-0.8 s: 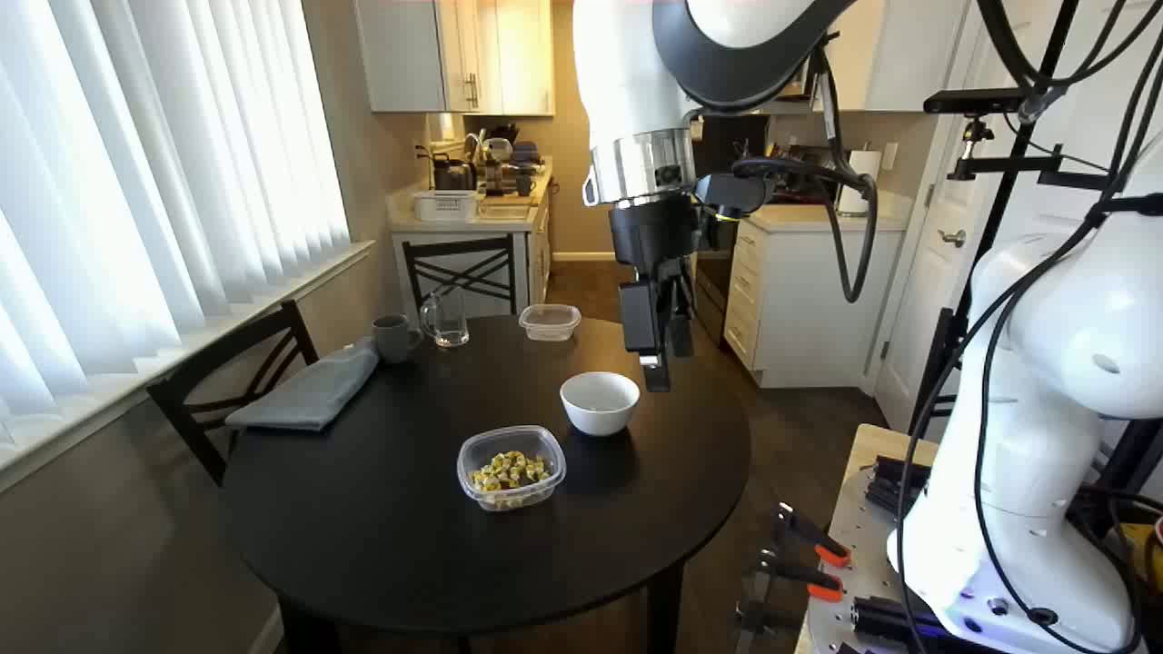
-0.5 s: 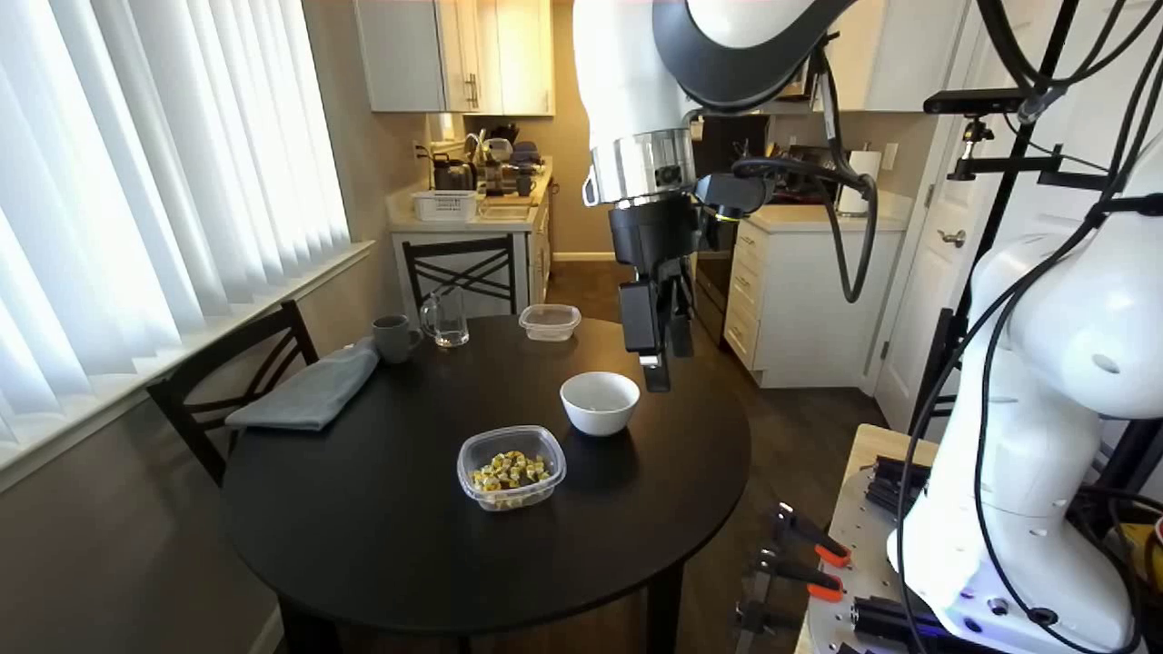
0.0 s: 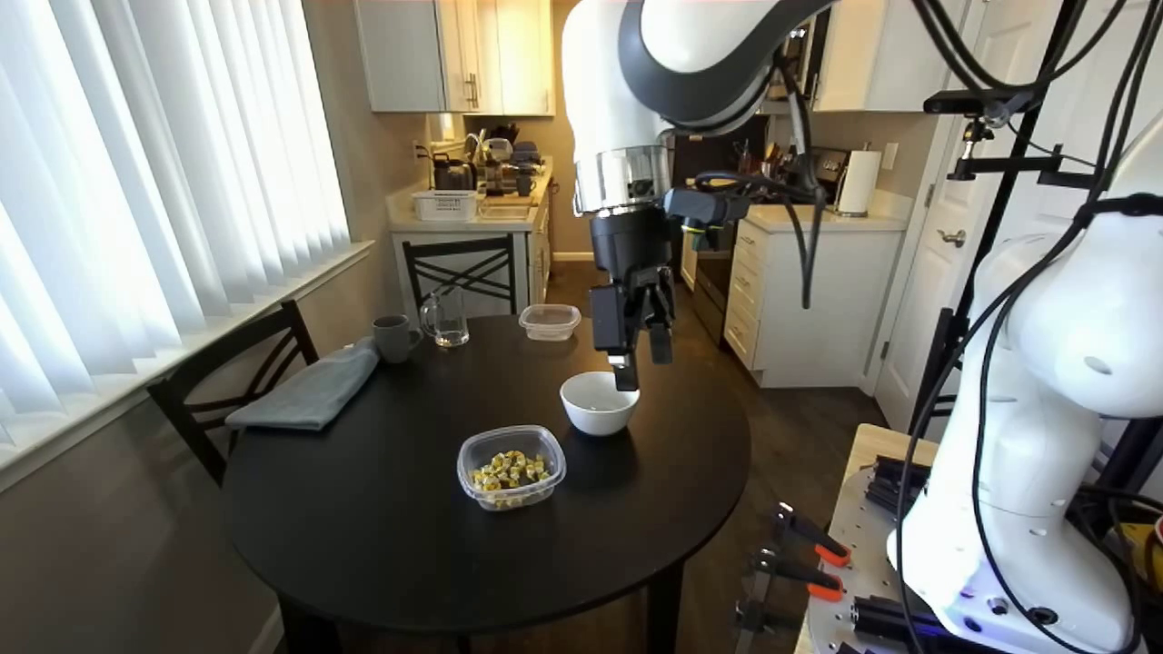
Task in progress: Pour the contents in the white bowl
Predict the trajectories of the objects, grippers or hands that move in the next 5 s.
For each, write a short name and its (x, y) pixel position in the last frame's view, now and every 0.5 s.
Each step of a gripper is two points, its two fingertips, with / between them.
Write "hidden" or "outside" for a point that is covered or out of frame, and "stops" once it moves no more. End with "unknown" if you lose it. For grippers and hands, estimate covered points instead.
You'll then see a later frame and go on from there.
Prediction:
clear plastic container: (511, 467) (511, 467) (511, 467) (511, 467) (511, 467) (510, 467) (507, 467) (507, 468) (518, 458) (536, 424) (543, 379)
pile of yellow wrapped candies: (509, 474) (509, 474) (509, 474) (509, 474) (509, 474) (508, 474) (506, 473) (509, 473) (522, 465) (535, 432) (540, 387)
gripper: (663, 362)/(630, 388) (585, 423)/(534, 436) (581, 425)/(534, 445) (576, 423)/(530, 439) (566, 451)/(519, 463) (573, 452)/(531, 459) (563, 455)/(543, 458) (552, 448)/(547, 448) (557, 439)/(552, 440) (584, 396)/(579, 396) (588, 353)/(582, 353)

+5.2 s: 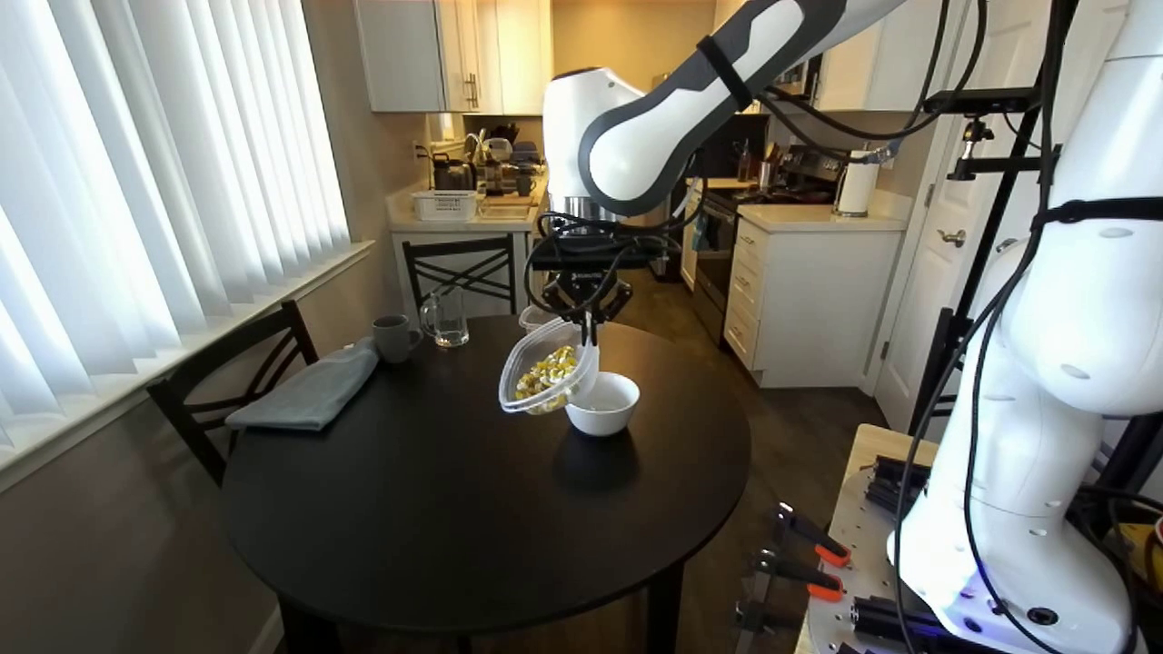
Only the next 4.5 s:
clear plastic container: (549, 367) (595, 343) (639, 332) (655, 324) (664, 334) (668, 336) (669, 330) (653, 293) (642, 287) (643, 302)
pile of yellow wrapped candies: (547, 376) (593, 354) (639, 344) (654, 342) (648, 364) (642, 372) (634, 379) (611, 388) (599, 399) (598, 405)
gripper: (593, 342)/(588, 342) (626, 318)/(621, 318) (666, 301)/(661, 302) (669, 290)/(665, 292) (669, 302)/(666, 304) (670, 313)/(668, 316) (671, 298)/(668, 301) (650, 253)/(648, 256) (635, 259)/(633, 262) (635, 273)/(633, 275)

